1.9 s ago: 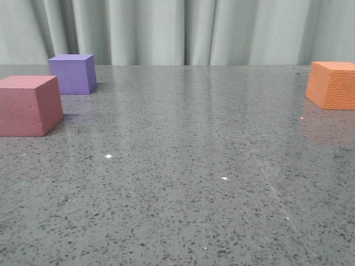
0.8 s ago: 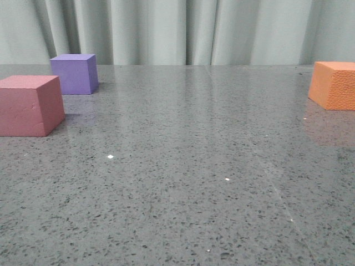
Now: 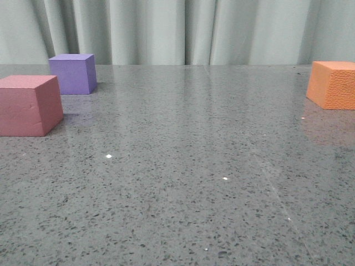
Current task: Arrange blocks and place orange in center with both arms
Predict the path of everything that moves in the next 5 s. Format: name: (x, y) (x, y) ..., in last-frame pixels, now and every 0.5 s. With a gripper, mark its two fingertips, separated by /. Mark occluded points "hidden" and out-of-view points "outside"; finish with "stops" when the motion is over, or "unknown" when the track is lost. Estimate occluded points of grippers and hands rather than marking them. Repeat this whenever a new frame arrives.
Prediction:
orange block: (336, 85) (336, 85) (336, 85) (336, 85) (336, 85) (336, 85) (334, 76) (301, 58) (223, 34) (184, 63) (151, 86)
robot's right gripper: outside outside outside (321, 38)/outside (319, 54)/outside (321, 57)/outside (316, 88)/(348, 89) (298, 41)/(329, 44) (202, 37)/(232, 45) (143, 81)/(174, 84) (137, 89)/(172, 92)

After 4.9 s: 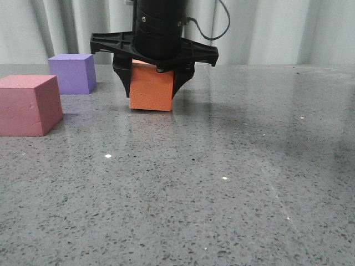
robot's right gripper: (139, 88)/(170, 91) (130, 64)/(172, 69) outside outside outside outside outside outside outside outside outside

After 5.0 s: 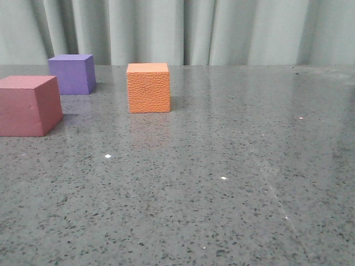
robot's left gripper: outside outside outside outside outside outside outside (118, 23)/(160, 16) (125, 25)/(168, 19) (128, 63)/(169, 60) (132, 86)/(171, 84)

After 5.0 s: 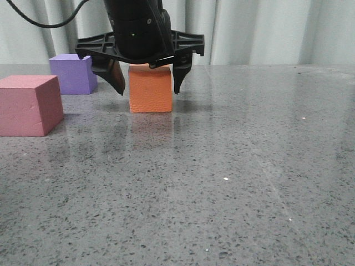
orange block: (149, 88) (140, 74) (80, 4) (71, 26) (62, 48) (53, 70) (55, 84) (54, 86) (51, 86) stops
robot's left gripper: (132, 86)/(171, 84) (131, 70)/(157, 70) outside (13, 19)/(44, 21) (34, 30)/(61, 30) (48, 64)/(74, 65) (51, 81)/(76, 82) (49, 81)/(74, 83) (26, 75)/(72, 82) outside outside

